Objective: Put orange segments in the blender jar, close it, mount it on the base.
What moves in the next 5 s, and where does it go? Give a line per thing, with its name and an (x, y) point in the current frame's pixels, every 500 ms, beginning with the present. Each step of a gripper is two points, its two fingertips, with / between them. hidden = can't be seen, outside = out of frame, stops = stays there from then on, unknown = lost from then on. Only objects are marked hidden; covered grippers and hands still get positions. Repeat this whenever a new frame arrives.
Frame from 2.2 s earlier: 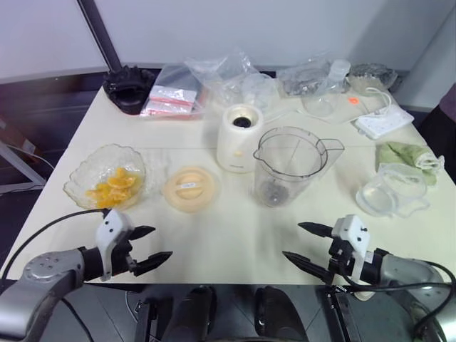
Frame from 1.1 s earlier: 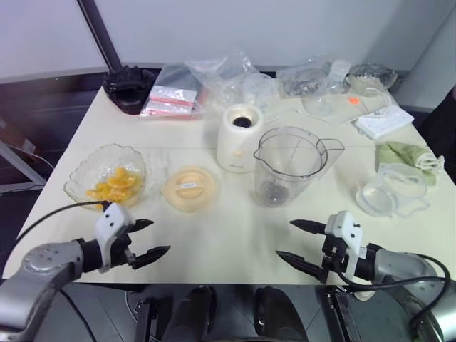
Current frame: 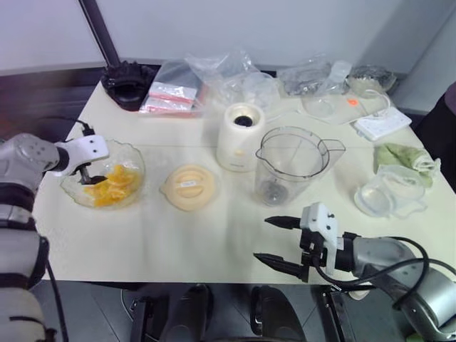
orange segment: (120, 183) (120, 183) (120, 183) (121, 182) (124, 182) (124, 182) (117, 177) (105, 170) (98, 135) (191, 90) (290, 116)
clear plastic measuring cup: (391, 191) (389, 191) (387, 190) (386, 190) (386, 190) (386, 190) (385, 190) (382, 189) (385, 190) stops
left gripper: (105, 165)/(108, 178) (117, 167)/(118, 179) (123, 172)/(125, 185) (122, 176)/(126, 190) (120, 180)/(124, 189) (119, 182)/(121, 186) (112, 178)/(114, 181) (101, 171)/(103, 174) (98, 132)/(100, 135) (190, 86)/(192, 90) (288, 113)/(290, 118)
right gripper: (264, 220)/(253, 254) (269, 223)/(257, 256) (273, 228)/(261, 261) (275, 228)/(262, 260) (275, 227)/(262, 259) (275, 227)/(262, 259) (273, 222)/(260, 255) (271, 214)/(257, 247) (272, 205)/(256, 238) (300, 199)/(276, 225) (333, 201)/(300, 220)

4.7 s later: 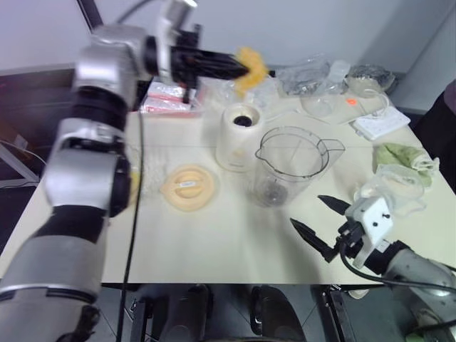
orange segment: (250, 71) (299, 141) (283, 185) (275, 193) stops
clear plastic measuring cup: (388, 191) (388, 191) (388, 191) (382, 186) (380, 185) (379, 184) (378, 182) (377, 181) (366, 110) (352, 84) (338, 93)
clear blender jar: (288, 167) (288, 167) (288, 167) (282, 165) (281, 165) (280, 165) (279, 165) (278, 165) (280, 163) stops
left gripper: (248, 67)/(250, 71) (302, 121)/(303, 130) (303, 86)/(306, 117) (254, 123)/(257, 158) (226, 148)/(234, 182) (216, 155)/(225, 189) (209, 160)/(217, 194) (202, 165)/(209, 199) (198, 155)/(205, 188) stops
right gripper: (317, 196)/(289, 218) (341, 202)/(306, 219) (355, 199)/(318, 211) (428, 211)/(383, 207) (438, 202)/(396, 200) (427, 195)/(395, 195) (415, 189)/(395, 191) (404, 184)/(395, 186) (400, 111)/(393, 114) (389, 76)/(383, 80) (372, 69)/(367, 75)

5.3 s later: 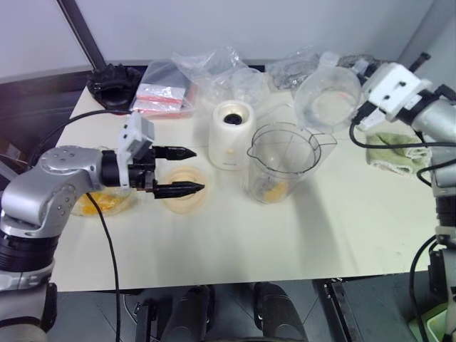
clear plastic measuring cup: (330, 98) (328, 100) (324, 104) (325, 98) (366, 90) (412, 108) (394, 141) (377, 174) (373, 173) (376, 175) (388, 182)
clear blender jar: (281, 162) (281, 162) (281, 162) (281, 162) (281, 162) (280, 162) (276, 161) (271, 160) (271, 160) (274, 160) (284, 162)
left gripper: (197, 155)/(205, 186) (198, 155)/(206, 186) (198, 154)/(206, 186) (199, 154)/(207, 185) (202, 150)/(212, 182) (210, 145)/(221, 177) (218, 146)/(228, 178) (225, 148)/(235, 180) (222, 149)/(232, 180) (206, 150)/(215, 179) (184, 160)/(185, 187)
right gripper: (361, 66)/(357, 73) (357, 65)/(353, 72) (351, 66)/(348, 74) (357, 65)/(354, 73) (402, 80)/(397, 86) (441, 118)/(434, 121) (421, 146)/(414, 149) (401, 175)/(393, 177) (410, 186)/(384, 187) (417, 204)/(380, 200) (394, 218)/(349, 224)

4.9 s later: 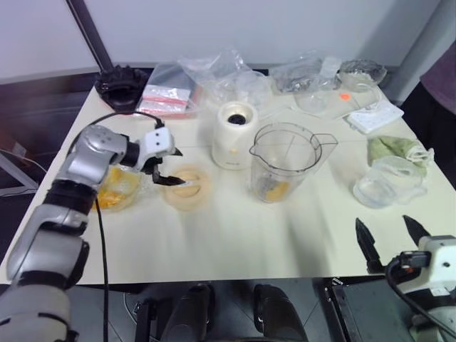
clear plastic measuring cup: (388, 182) (387, 182) (386, 182) (384, 182) (385, 182) (386, 182) (386, 182) (386, 182) (384, 182) (383, 181) (379, 180)
peach blender lid: (187, 187) (187, 189) (187, 192) (187, 194) (223, 169) (270, 138) (299, 126) (291, 146) (288, 149) (285, 148) (283, 149)
left gripper: (183, 155)/(186, 182) (186, 167)/(187, 189) (188, 176)/(190, 191) (191, 185)/(193, 194) (228, 161)/(230, 170) (276, 131)/(278, 140) (306, 121)/(308, 130) (296, 140)/(297, 148) (294, 144)/(294, 152) (291, 143)/(292, 151) (289, 144)/(290, 152)
right gripper: (403, 215)/(357, 218) (370, 207)/(330, 218) (340, 194)/(305, 210) (310, 180)/(281, 203) (319, 182)/(288, 203) (330, 184)/(297, 201) (337, 185)/(303, 200) (347, 184)/(311, 197) (351, 177)/(317, 186) (333, 157)/(305, 166) (325, 150)/(304, 160)

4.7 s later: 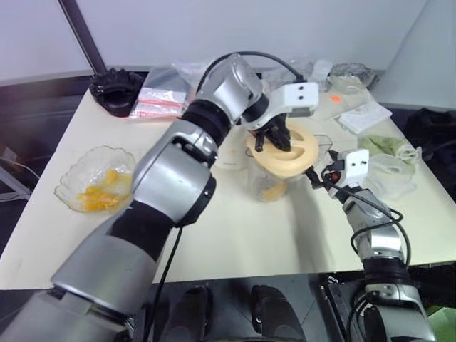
orange segment: (274, 191) (274, 193) (273, 195) (273, 196) (273, 196) (273, 196) (275, 191) (285, 185) (291, 183) (291, 183) (295, 125)
peach blender lid: (284, 148) (282, 150) (281, 152) (281, 154) (281, 155) (281, 156) (286, 147) (295, 141) (299, 139) (297, 138) (312, 61)
clear blender jar: (280, 162) (279, 165) (278, 167) (278, 168) (278, 169) (278, 170) (282, 163) (290, 158) (294, 155) (294, 155) (303, 92)
left gripper: (289, 143)/(290, 151) (289, 144)/(290, 152) (288, 145)/(289, 153) (288, 147)/(290, 155) (290, 151)/(292, 158) (291, 155)/(294, 162) (243, 106)/(255, 122) (204, 93)/(220, 110) (194, 99)/(211, 114) (195, 100)/(212, 115) (183, 141)/(193, 162)
right gripper: (328, 150)/(303, 160) (323, 151)/(304, 160) (319, 152)/(306, 160) (316, 153)/(307, 160) (315, 153)/(306, 160) (314, 153)/(306, 161) (321, 148)/(313, 157) (330, 140)/(324, 147) (334, 140)/(328, 145) (333, 140)/(326, 146) (346, 73)/(341, 78)

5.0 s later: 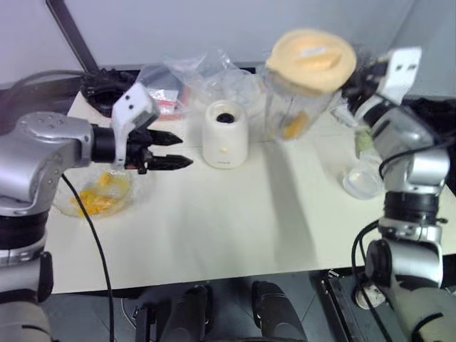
orange segment: (295, 125) (267, 113) (239, 101) (232, 103) (228, 105) (230, 104) (231, 110) (229, 114) stops
peach blender lid: (312, 61) (274, 39) (236, 17) (226, 23) (221, 26) (223, 26) (223, 36) (220, 43) stops
clear blender jar: (303, 92) (268, 79) (234, 67) (225, 70) (222, 72) (224, 72) (224, 77) (222, 82) stops
left gripper: (183, 141)/(193, 162) (166, 139)/(178, 158) (149, 137)/(162, 155) (145, 129)/(160, 145) (142, 116)/(158, 131) (140, 106)/(157, 119) (140, 101)/(158, 113) (141, 100)/(159, 111) (143, 101)/(161, 111) (146, 101)/(165, 112) (150, 100)/(167, 111)
right gripper: (346, 73)/(341, 78) (309, 55)/(304, 61) (272, 38)/(267, 43) (261, 43)/(256, 48) (257, 47)/(252, 52) (259, 47)/(253, 52) (258, 54)/(253, 59) (255, 59)/(250, 64) stops

